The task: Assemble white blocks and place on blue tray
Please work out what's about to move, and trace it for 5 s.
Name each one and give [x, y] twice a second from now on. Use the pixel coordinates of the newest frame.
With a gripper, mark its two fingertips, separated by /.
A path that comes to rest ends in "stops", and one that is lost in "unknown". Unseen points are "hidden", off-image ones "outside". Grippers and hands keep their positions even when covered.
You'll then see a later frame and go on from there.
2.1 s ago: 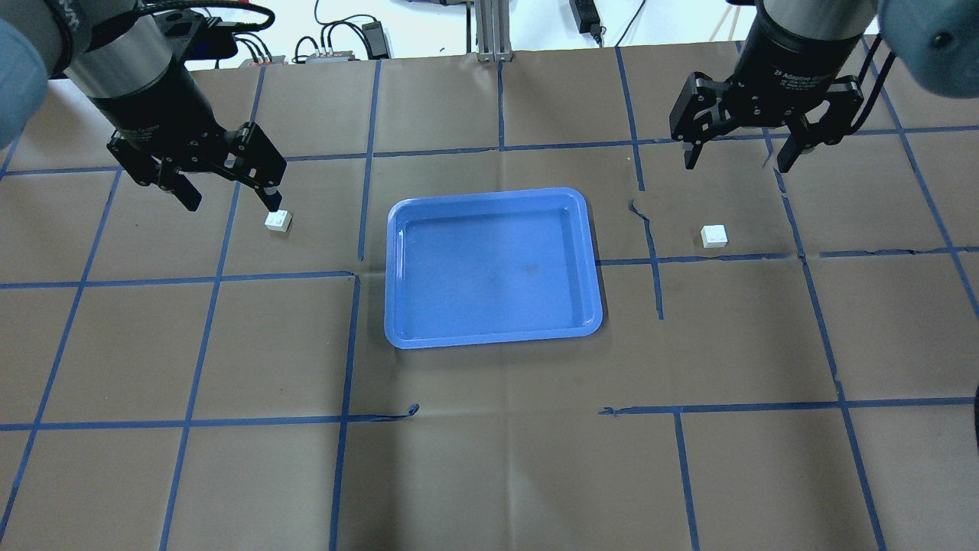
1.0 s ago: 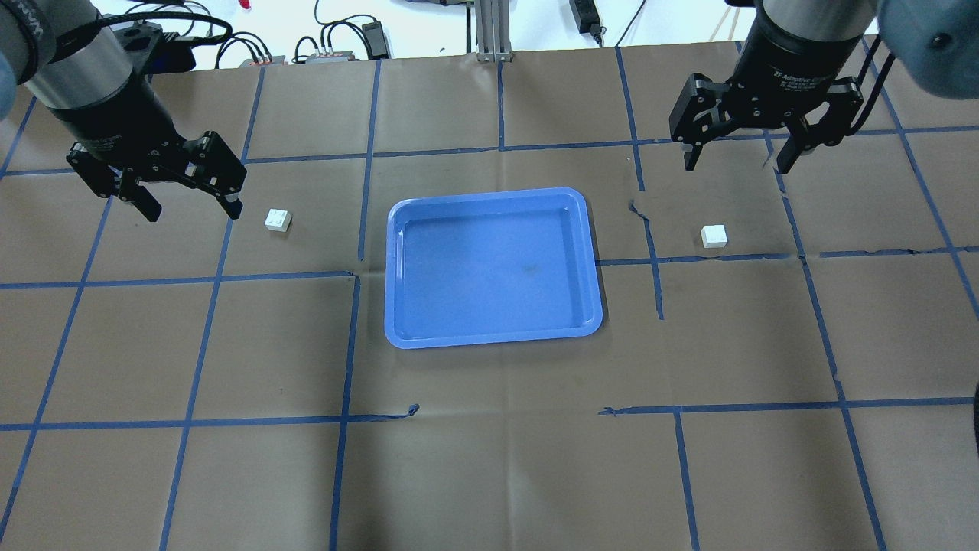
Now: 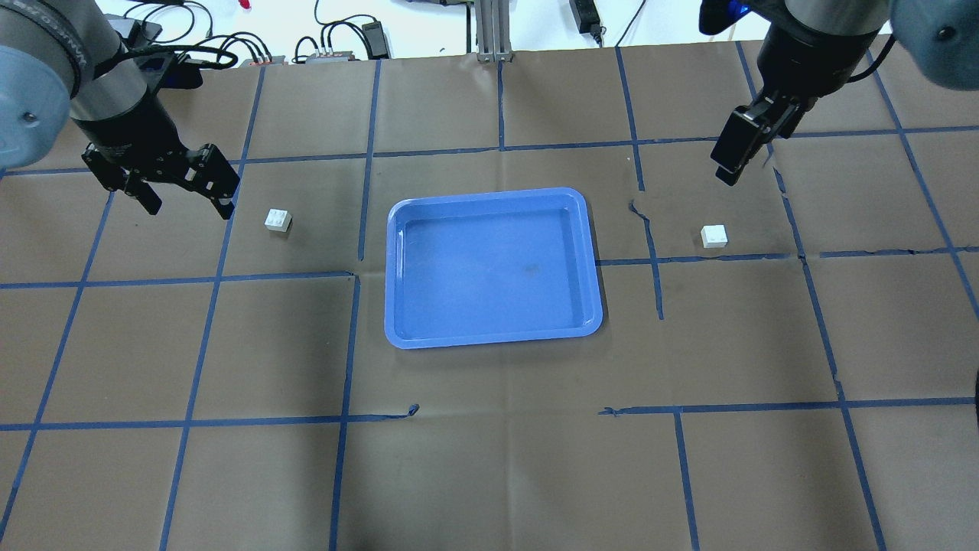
white block: [278, 220] [278, 220] [278, 220] [278, 220] [276, 220] [288, 214] [347, 213] [421, 228] [458, 248] [473, 262] [477, 272]
robot's left gripper: [163, 211]/[229, 214] [171, 218]/[233, 223] [219, 219]/[271, 223] [247, 214]/[294, 217] [260, 220]/[294, 223] [272, 217]/[290, 219] [337, 209]/[356, 211] [428, 231]/[446, 237] [457, 242]/[466, 258] [474, 258]/[476, 275] [482, 269]/[483, 287]
robot's right gripper: [725, 179]/[777, 137] [781, 172]/[805, 121] [812, 166]/[805, 110] [812, 171]/[793, 118] [798, 185]/[779, 135] [763, 206]/[750, 157] [746, 226]/[735, 180] [736, 242]/[723, 196] [727, 257]/[714, 212] [726, 263]/[713, 219] [725, 263]/[712, 220]

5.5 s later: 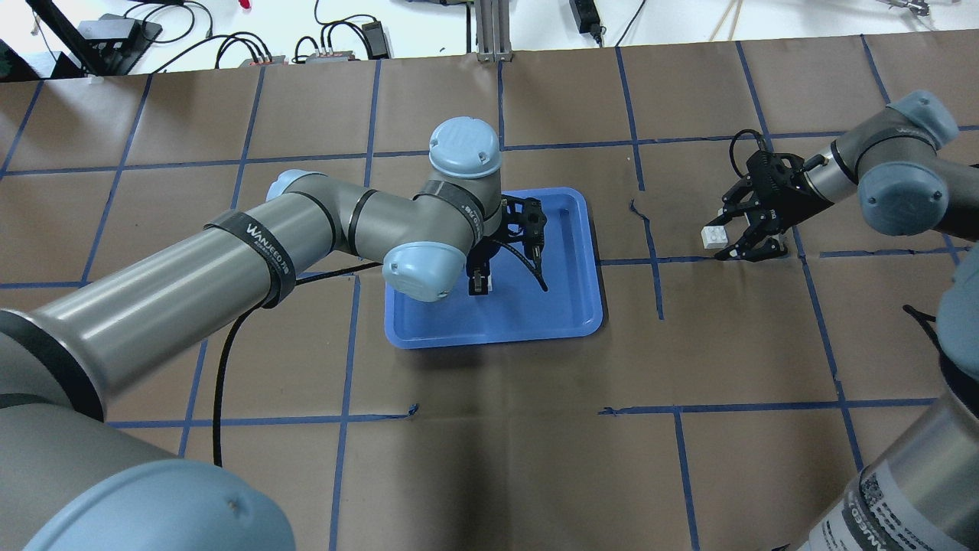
white block: [714, 236] [714, 240] [720, 229] [714, 218] [694, 211] [644, 211] [590, 220] [555, 231] [525, 243] [513, 256] [508, 268]
robot's left gripper: [479, 272]/[480, 290] [480, 270]/[482, 299] [479, 252]/[483, 299] [466, 238]/[471, 290] [444, 239]/[449, 297] [412, 237]/[425, 300] [370, 232]/[407, 292] [326, 223]/[393, 261] [314, 230]/[396, 239] [298, 225]/[382, 225] [292, 218]/[375, 214]
robot's right gripper: [718, 257]/[710, 229] [718, 250]/[713, 233] [723, 241]/[718, 223] [727, 224]/[724, 205] [695, 220]/[691, 201] [646, 224]/[642, 204] [590, 232]/[589, 211] [542, 245]/[543, 225] [518, 257]/[520, 237] [515, 266]/[517, 246] [509, 279]/[510, 260]

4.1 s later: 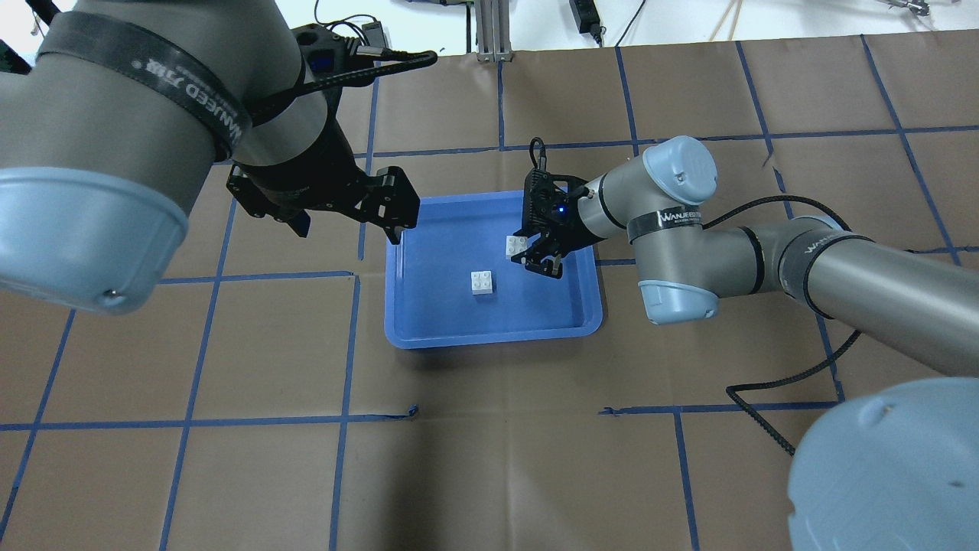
white block: [517, 246] [512, 259] [507, 272] [506, 275] [505, 278] [503, 280] stops
robot's left gripper: [311, 230]/[394, 236] [295, 222]/[378, 220] [292, 217]/[375, 214] [291, 216]/[374, 213] [289, 214]/[372, 210] [283, 211]/[366, 207] [282, 211]/[366, 206] [275, 206]/[358, 199] [239, 188]/[322, 174] [221, 179]/[304, 166] [218, 179]/[301, 165]
robot's right gripper: [517, 259]/[518, 239] [514, 269]/[516, 250] [508, 282]/[509, 263] [507, 289]/[507, 270] [505, 289]/[506, 270] stops

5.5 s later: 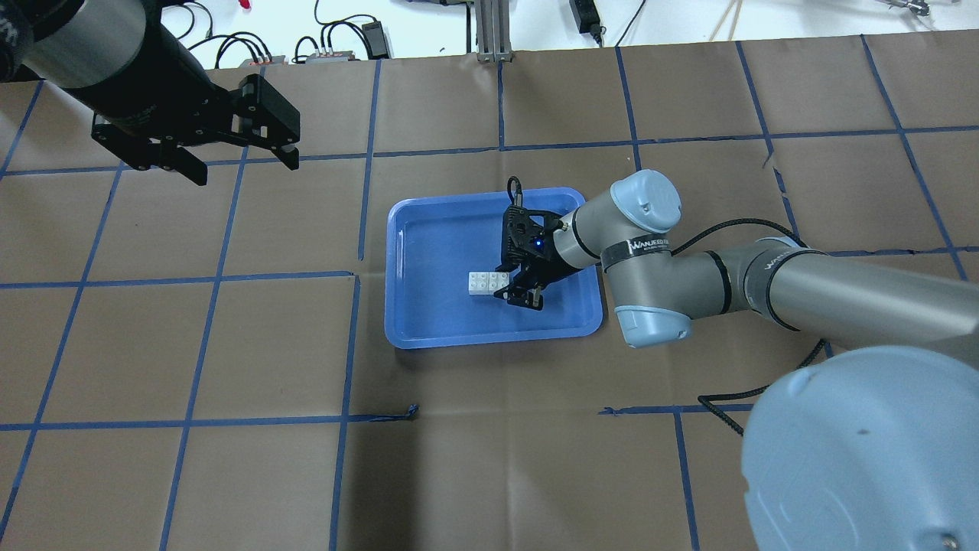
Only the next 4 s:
robot's right gripper: [499, 295]/[501, 273] [501, 302]/[504, 260] [514, 289]/[519, 240] [563, 253]/[572, 205] [626, 204]/[660, 167] [678, 182]/[742, 165] [681, 159]/[759, 159] [667, 154]/[748, 157] [676, 156]/[758, 157]

